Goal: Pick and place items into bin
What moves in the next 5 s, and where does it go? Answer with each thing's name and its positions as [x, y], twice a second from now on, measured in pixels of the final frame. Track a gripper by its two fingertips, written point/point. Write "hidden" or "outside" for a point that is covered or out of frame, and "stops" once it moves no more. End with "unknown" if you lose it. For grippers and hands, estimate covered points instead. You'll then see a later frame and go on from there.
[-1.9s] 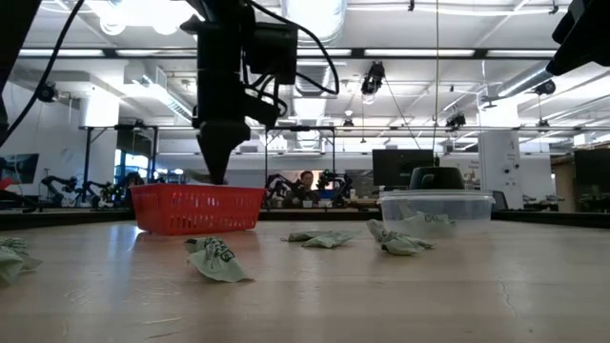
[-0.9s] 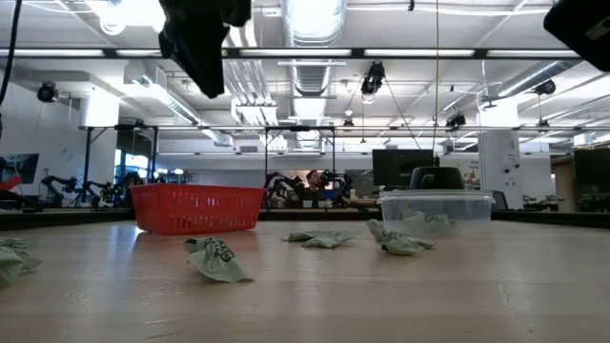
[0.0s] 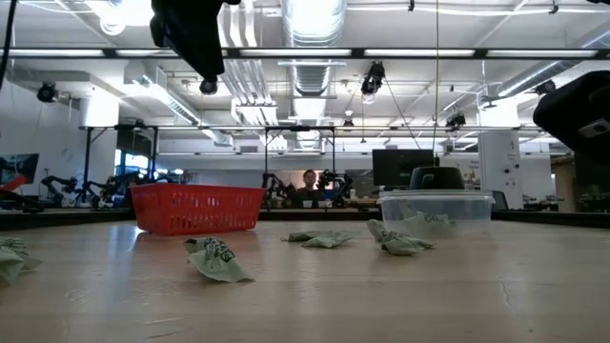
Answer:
pale green packet: hidden hidden hidden hidden hidden hidden [466, 129] [436, 152] [441, 183] [442, 219] [442, 219]
robot's left gripper: [213, 78]/[220, 71] [217, 77]/[223, 70] [217, 80]/[224, 74] [217, 81]/[224, 74] [218, 80]/[225, 74] [218, 80]/[225, 74] [226, 76]/[233, 69] [235, 71]/[244, 63] [236, 71]/[243, 63] [240, 69]/[247, 61] [282, 96]/[283, 85]
robot's right gripper: outside outside outside outside outside [559, 163]/[559, 163] [471, 119]/[471, 119] [428, 153]/[428, 153] [439, 173]/[439, 173] [431, 146]/[429, 146] [469, 76]/[460, 87]

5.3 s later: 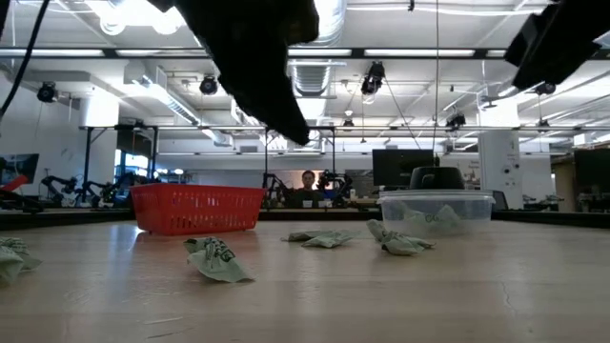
pale green packet: [307, 236] [307, 236] [307, 236] [307, 236] [305, 236] [299, 234] [297, 234] [299, 226] [280, 171] [244, 153] [202, 168]
robot's left gripper: [301, 139]/[301, 133] [302, 196]/[301, 198] [307, 201]/[309, 206] [312, 209]/[314, 215] [308, 219]/[311, 225] [293, 230]/[297, 234] [296, 229]/[298, 230] [299, 224]/[299, 224] [304, 149]/[304, 149] [233, 148]/[233, 148] [207, 164]/[207, 164]
robot's right gripper: [531, 70]/[518, 87] [563, 64]/[550, 81] [562, 69]/[550, 82] [553, 65]/[543, 77] [552, 65]/[543, 76] [544, 65]/[536, 75] [537, 65]/[531, 74] stops

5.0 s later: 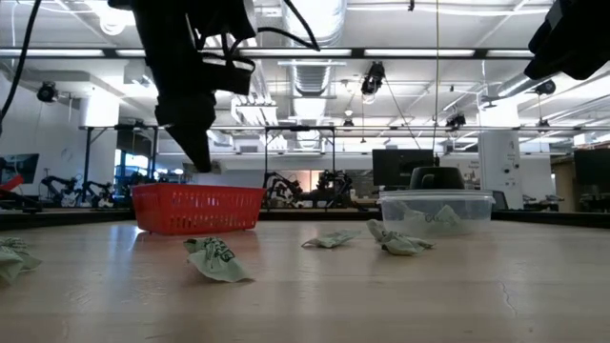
pale green packet: [393, 239] [393, 239] [393, 239] [393, 239] [393, 239] [393, 239] [393, 239] [397, 240] [400, 238] [391, 230] [383, 208]
robot's left gripper: [207, 164]/[207, 164] [205, 164]/[206, 167] [191, 145]/[192, 145] [189, 103]/[191, 99] [183, 96]/[183, 90] [181, 88]/[181, 82] [188, 86]/[187, 81] [186, 87]/[186, 81] stops
robot's right gripper: [537, 65]/[530, 75] [536, 66]/[529, 75] [532, 54]/[524, 64] [460, 73]/[445, 91] [418, 154]/[403, 171] [382, 185]/[375, 193] [379, 205]/[368, 209] [387, 233]/[378, 234] [391, 233]/[385, 234] [390, 229]/[390, 229] [381, 197]/[381, 197]

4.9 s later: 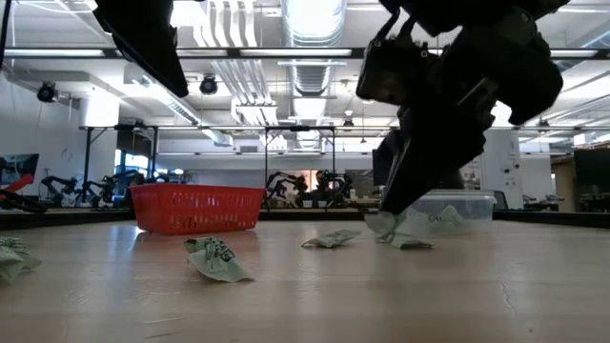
pale green packet: [384, 223] [380, 148] [417, 133] [426, 153] [434, 179] [434, 218] stops
pale green packet: [12, 259] [12, 259] [12, 259] [12, 259] [12, 259] [12, 259] [12, 259] [12, 259] [12, 259] [15, 255] [22, 239]
robot's left gripper: [184, 91]/[184, 85] [186, 90]/[186, 85] [191, 89]/[192, 84] [196, 92]/[197, 86] [197, 92]/[197, 86] [183, 93]/[181, 85] [104, 72]/[81, 51] [77, 124]/[29, 108] [44, 207]/outside [30, 249]/outside [6, 250]/outside
robot's right gripper: [386, 213]/[386, 213] [382, 143]/[382, 143] [420, 128]/[420, 128] [437, 161]/[437, 161] [436, 161]/[436, 161] [433, 160]/[434, 159] [424, 130]/[419, 135] [438, 139]/[432, 144] [460, 143]/[455, 147] stops

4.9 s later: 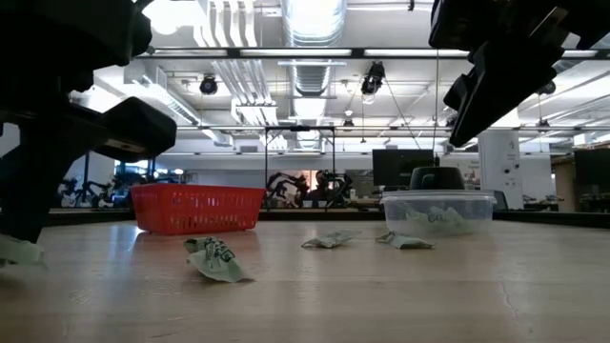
pale green packet: [17, 252] [44, 187] [147, 113] [161, 136] [174, 150] [193, 146] hidden hidden hidden hidden hidden
robot's left gripper: [14, 251]/outside [41, 187]/[39, 187] [147, 108]/[147, 108] [152, 147]/[152, 147] [166, 145]/[166, 146] [188, 144]/[187, 147] [200, 127]/[198, 131] [226, 79]/[227, 77] [219, 66]/[219, 61] [215, 64]/[215, 58] [216, 63]/[216, 57]
robot's right gripper: [460, 139]/[456, 144] [460, 139]/[455, 144] [451, 136]/[447, 141] [447, 133]/[444, 138] [444, 143]/[441, 148] [437, 162]/[434, 166] [473, 155]/[466, 162] [444, 139]/[433, 148] [411, 186]/[394, 192] [403, 209]/[387, 211] [415, 245]/[400, 243]

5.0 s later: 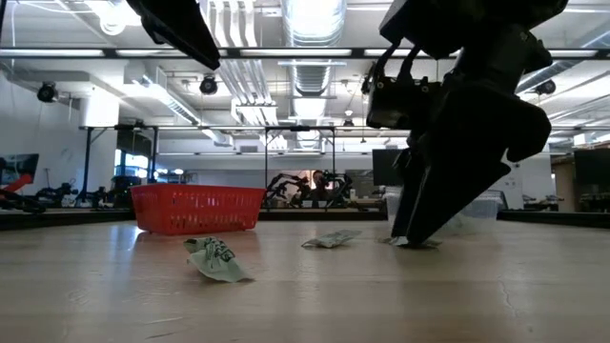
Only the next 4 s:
pale green packet: [411, 242] [424, 242] [440, 241] [452, 243] [479, 247] [512, 251] stops
robot's right gripper: [415, 245]/[400, 243] [426, 244]/[411, 242] [440, 236]/[417, 229] [457, 238]/[434, 234] [511, 238]/[471, 241] [534, 241]/[479, 238] [526, 244]/[477, 240] [519, 244]/[487, 242] [518, 234]/[481, 237]

